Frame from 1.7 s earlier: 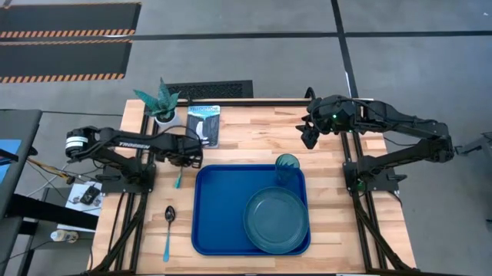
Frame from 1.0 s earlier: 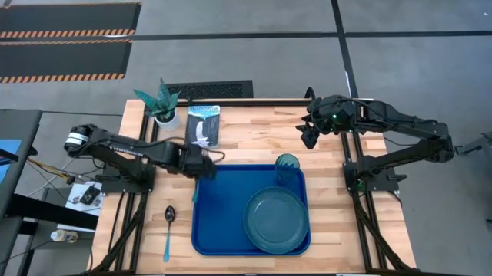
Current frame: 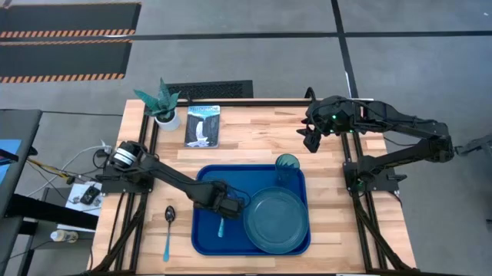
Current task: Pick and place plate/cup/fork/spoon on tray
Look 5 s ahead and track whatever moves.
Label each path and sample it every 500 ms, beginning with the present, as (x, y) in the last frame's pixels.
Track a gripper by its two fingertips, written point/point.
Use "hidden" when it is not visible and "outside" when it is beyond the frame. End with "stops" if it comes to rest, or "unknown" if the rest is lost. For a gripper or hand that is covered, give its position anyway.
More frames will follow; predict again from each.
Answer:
robot's left gripper: (226, 205)/(226, 205) (227, 207)/(227, 207) (228, 207)/(228, 207) (226, 206)/(230, 206) (217, 199)/(225, 199) (185, 221)/(195, 223) (167, 235)/(178, 235) (168, 230)/(178, 230) (166, 229)/(175, 230) (169, 230)/(174, 231) (171, 230)/(171, 230)

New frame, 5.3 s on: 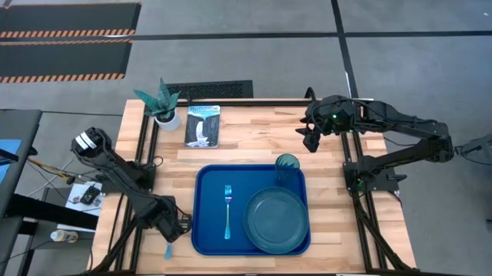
spoon with teal handle: (171, 228) (189, 214) (203, 196) (207, 198) (211, 204) (214, 206) stops
robot's left gripper: (173, 228)/(173, 228) (192, 211)/(192, 211) (206, 190)/(206, 190) (210, 193)/(210, 193) (214, 200)/(214, 200) (215, 204)/(215, 204) (218, 203)/(218, 203) stops

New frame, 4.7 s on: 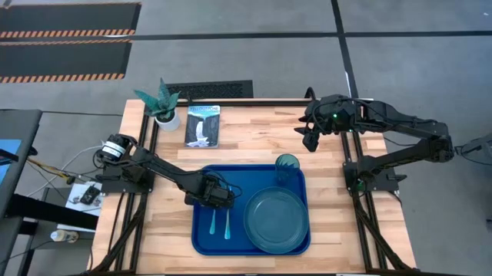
robot's left gripper: (216, 204)/(218, 204) (217, 203)/(220, 204) (219, 198)/(225, 199) (207, 150)/(211, 153) (152, 112)/(155, 115) (158, 126)/(160, 129) (178, 139)/(181, 141) (181, 138)/(184, 140) (180, 137)/(183, 139) (185, 144)/(187, 146) (185, 144)/(187, 146)
robot's right gripper: (295, 129)/(299, 120) (295, 129)/(299, 120) (293, 128)/(298, 119) (302, 99)/(308, 88) (343, 86)/(348, 76) (344, 110)/(345, 101) (333, 122)/(334, 115) (317, 130)/(319, 124) stops

